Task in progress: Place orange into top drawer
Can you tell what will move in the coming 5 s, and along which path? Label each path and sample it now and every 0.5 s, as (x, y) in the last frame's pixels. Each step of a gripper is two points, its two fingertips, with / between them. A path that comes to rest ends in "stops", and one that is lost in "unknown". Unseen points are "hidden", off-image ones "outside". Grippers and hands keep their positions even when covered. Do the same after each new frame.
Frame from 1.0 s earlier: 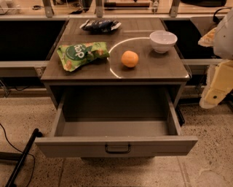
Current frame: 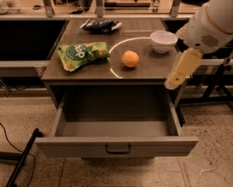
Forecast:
orange: (130, 59) (130, 59) (130, 59) (130, 59) (130, 59) (130, 59) (130, 59) (129, 59) (127, 60) (121, 63) (121, 62)
robot gripper with yellow fingers: (170, 86)/(177, 35) (152, 79)/(165, 33) (148, 77)/(163, 33) (145, 79)/(159, 38) (140, 79)/(154, 41) (133, 79)/(147, 44) (127, 78)/(141, 47) (122, 77)/(136, 50) (117, 75)/(129, 53) (118, 72)/(124, 57) (119, 72)/(125, 56)

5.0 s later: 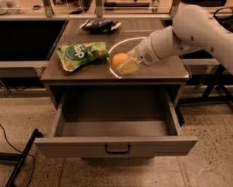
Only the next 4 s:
orange: (121, 62) (118, 75) (117, 82) (117, 96) (116, 107) (117, 111) (118, 111) (123, 128) (123, 133)
robot gripper with yellow fingers: (119, 72)/(125, 56) (116, 85)/(122, 68) (115, 92)/(121, 75) (115, 106)/(121, 90) (114, 117)/(121, 101) (115, 120)/(121, 105) (116, 119)/(122, 105) (115, 125)/(131, 100) (122, 127)/(140, 97)

